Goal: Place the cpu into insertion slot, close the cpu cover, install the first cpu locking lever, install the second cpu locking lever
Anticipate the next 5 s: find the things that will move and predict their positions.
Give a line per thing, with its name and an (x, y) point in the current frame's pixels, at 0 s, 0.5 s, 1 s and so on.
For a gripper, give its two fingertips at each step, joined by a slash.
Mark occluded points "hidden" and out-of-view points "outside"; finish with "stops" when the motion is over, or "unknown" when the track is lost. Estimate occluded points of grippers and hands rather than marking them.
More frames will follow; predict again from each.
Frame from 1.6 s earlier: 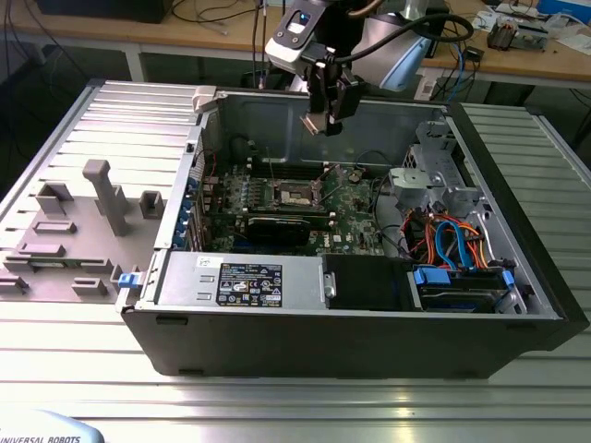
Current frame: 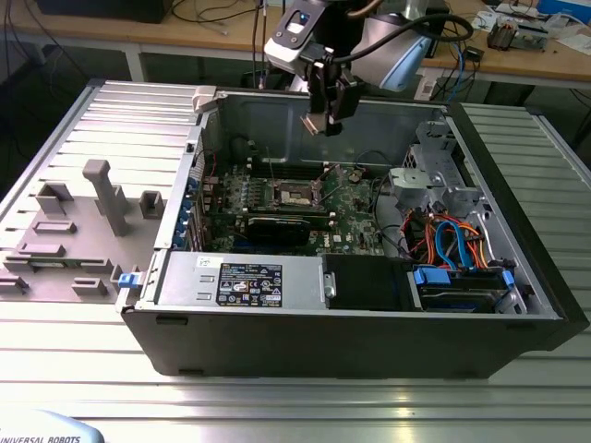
square silver CPU: (319, 123) (319, 124) (319, 125) (320, 127) (320, 130) (320, 132) (320, 133) (320, 135) (320, 136) (315, 140) (313, 142)
gripper: (330, 134)/(317, 117) (330, 135)/(318, 117) (328, 136)/(317, 118) (327, 139)/(318, 120) (326, 142)/(320, 123) (325, 144)/(321, 126) (323, 146)/(320, 128) (322, 149)/(320, 130) (322, 149)/(320, 130) (316, 153)/(315, 134) (315, 155)/(312, 137)

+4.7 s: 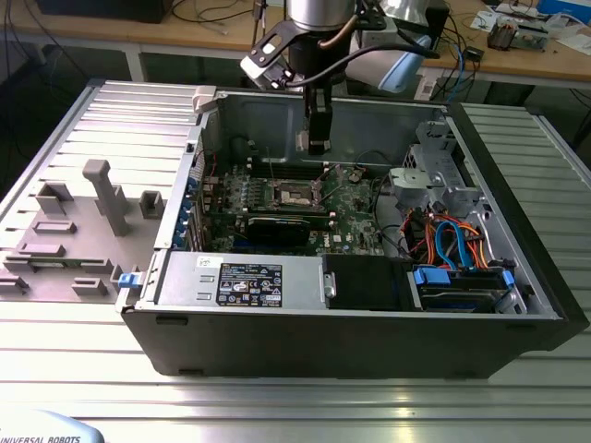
square silver CPU: (313, 141) (312, 142) (312, 143) (312, 144) (311, 145) (310, 150) (309, 155) (308, 157) (308, 157) (308, 160) (307, 164)
gripper: (315, 155)/(313, 136) (315, 155)/(312, 137) (314, 155)/(312, 137) (314, 155)/(312, 137) (313, 158)/(311, 140) (312, 164)/(310, 145) (311, 169)/(309, 150) (311, 169)/(309, 151) stops

